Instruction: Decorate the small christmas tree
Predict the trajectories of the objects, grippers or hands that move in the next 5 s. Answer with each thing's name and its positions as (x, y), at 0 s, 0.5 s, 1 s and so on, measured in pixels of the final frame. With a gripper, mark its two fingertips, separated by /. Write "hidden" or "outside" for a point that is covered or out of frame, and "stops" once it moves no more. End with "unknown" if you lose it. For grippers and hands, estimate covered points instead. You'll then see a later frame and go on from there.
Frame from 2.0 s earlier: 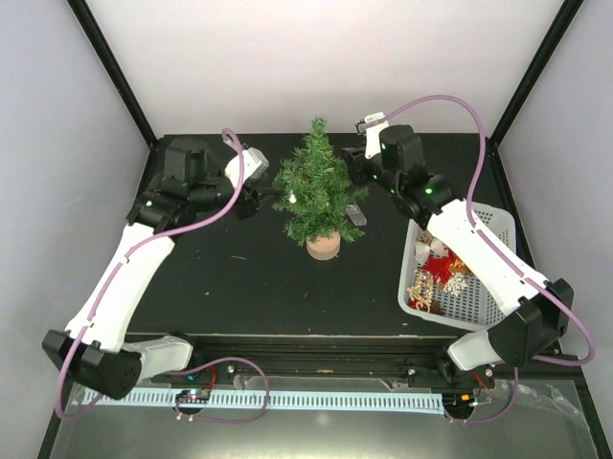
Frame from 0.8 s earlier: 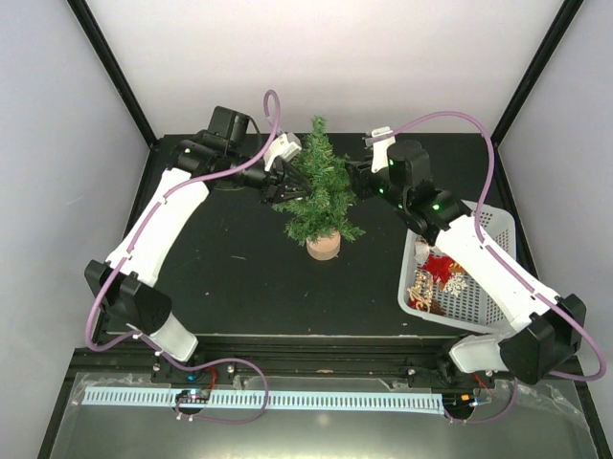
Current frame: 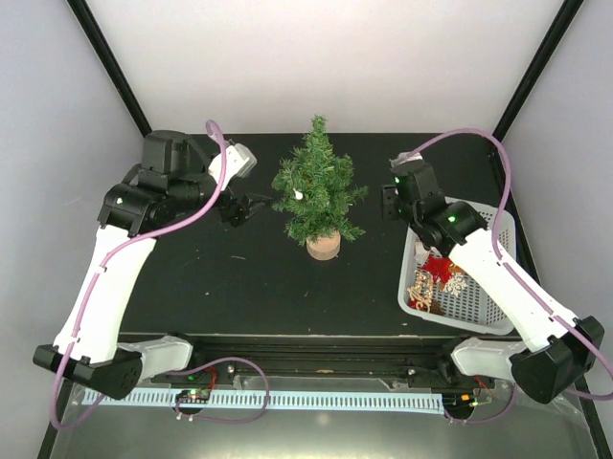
robot's left gripper: (250, 174)/(270, 201) (237, 202)/(259, 228) (239, 206)/(260, 231) stops
robot's right gripper: (385, 192)/(404, 190) (427, 232)/(443, 238) (431, 262)/(447, 272) (439, 262)/(454, 275) (435, 262)/(449, 276) (436, 264)/(449, 277) (435, 261)/(447, 273) (434, 247)/(445, 258) (433, 258)/(441, 266) (437, 253)/(445, 262) (431, 246)/(438, 255)

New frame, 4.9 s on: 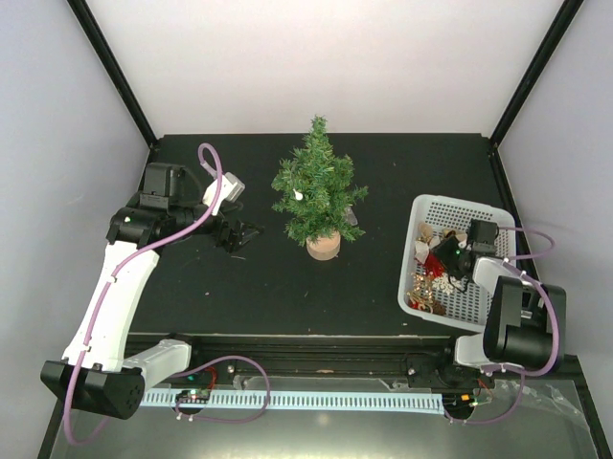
red star tree topper: (437, 265) (427, 264) (424, 261) (427, 255) (435, 254) (434, 247) (442, 217) (440, 204) (433, 201) (427, 200) (421, 203)
white ribbon bow: (428, 249) (422, 248) (423, 244) (423, 236) (423, 238) (422, 237) (431, 248) (435, 271) (431, 281) (421, 288) (413, 280)
robot's left gripper: (242, 207)/(262, 229) (242, 208)/(263, 230) (242, 208)/(263, 230) (242, 208)/(262, 230) (241, 208)/(262, 232) (248, 210)/(265, 233) (252, 202)/(266, 226) (264, 190)/(270, 218) (335, 226)/(328, 254) (399, 224)/(397, 239) (411, 215)/(408, 230)
robot's right gripper: (434, 248)/(440, 257) (429, 248)/(432, 253) (431, 247)/(432, 248) (435, 244)/(435, 244) (455, 240)/(455, 240) (447, 233)/(447, 233) (458, 206)/(458, 206) (456, 193)/(456, 193) (451, 189)/(451, 189) (444, 189)/(444, 189) (438, 193)/(438, 193)

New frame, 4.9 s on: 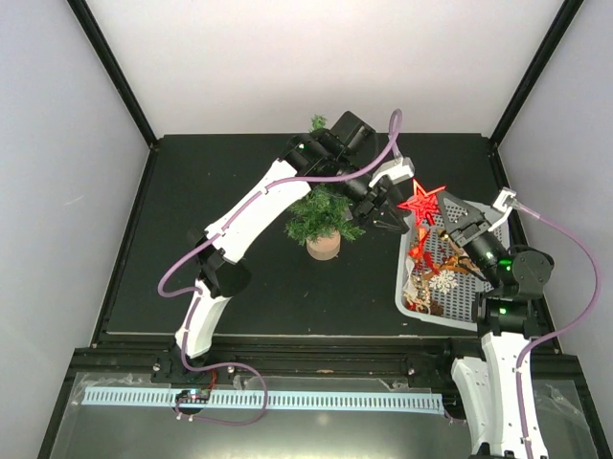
red star tree topper: (421, 203) (419, 208) (420, 209) (404, 217) (387, 224) (332, 264) (314, 276) (317, 278) stops
robot's left gripper: (410, 216)/(407, 232) (411, 217)/(411, 222) (412, 218)/(412, 218) (416, 225)/(416, 225) (376, 229)/(376, 229) (314, 266)/(314, 266) (300, 274)/(300, 274) (307, 279)/(307, 279) (312, 281)/(312, 281) stops
robot's right gripper: (439, 192)/(439, 192) (433, 198)/(433, 198) (434, 199)/(434, 199) (441, 196)/(446, 199) (446, 193)/(452, 196) (404, 196)/(410, 193) (350, 239)/(354, 233) (338, 280)/(342, 269) (336, 288)/(338, 275) (331, 288)/(333, 276) (330, 281)/(330, 281)

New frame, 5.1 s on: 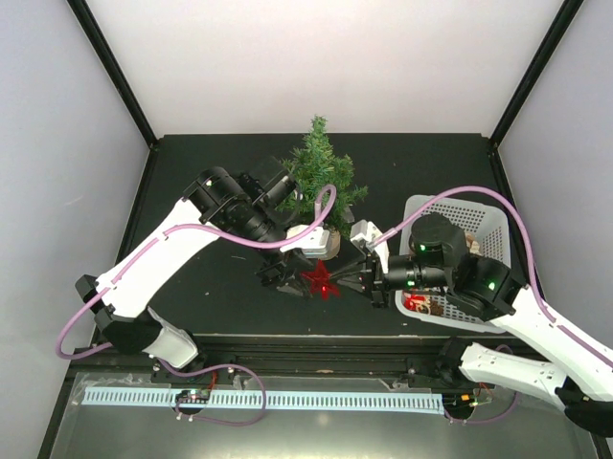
red star tree topper: (321, 280) (331, 234) (330, 124) (317, 95) (321, 89) (317, 91) (318, 97) (320, 100) stops
robot's left gripper: (318, 270)/(309, 297) (279, 216)/(287, 249) (244, 215)/(262, 243) (246, 221)/(263, 250) stops
robot's right gripper: (330, 279)/(330, 279) (342, 236)/(342, 236) (340, 128)/(340, 128) (325, 101)/(325, 101) (332, 93)/(332, 93) (325, 96)/(325, 96) (323, 108)/(323, 108) (335, 100)/(335, 100) (334, 99)/(334, 99) (330, 101)/(330, 101) (324, 109)/(324, 109)

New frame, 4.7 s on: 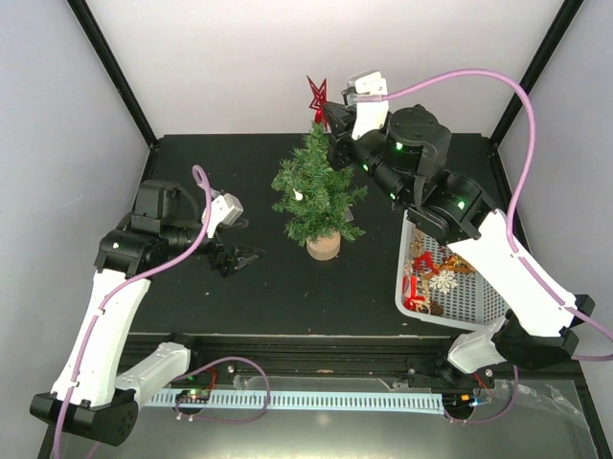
robot's right gripper: (327, 106)/(327, 106) (324, 110)/(324, 110) (325, 116)/(325, 116) (320, 125)/(330, 121) (321, 122)/(342, 113) (328, 117)/(350, 110) (316, 126)/(342, 116) (312, 149)/(357, 128) (370, 214)/(394, 211) (427, 248)/(440, 256) (430, 248)/(444, 259)

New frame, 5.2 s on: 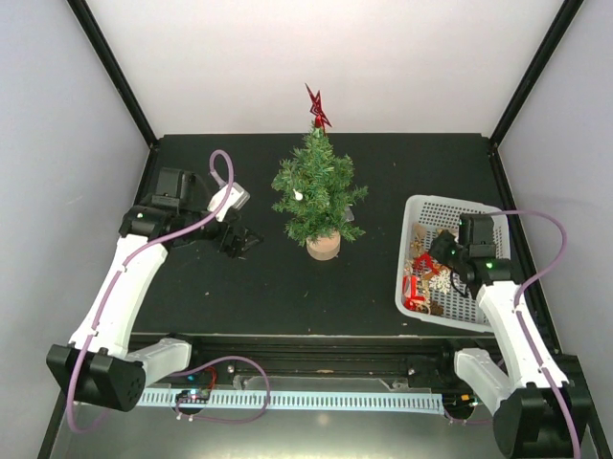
robot's left gripper: (240, 218)/(262, 239) (246, 209)/(268, 223) (252, 213)/(272, 223) (249, 209)/(270, 219) (248, 213)/(268, 223) (247, 217)/(268, 228) (248, 217)/(268, 227) (250, 217)/(270, 227) (250, 221)/(269, 230) stops
robot's right gripper: (433, 242)/(448, 251) (423, 258)/(436, 267) (423, 255)/(434, 263) (417, 278)/(445, 300) (405, 284)/(433, 309) (412, 244)/(435, 268) (422, 257)/(437, 271) (416, 285)/(430, 298) (418, 281)/(428, 290) (415, 276)/(430, 289) (420, 275)/(424, 279)

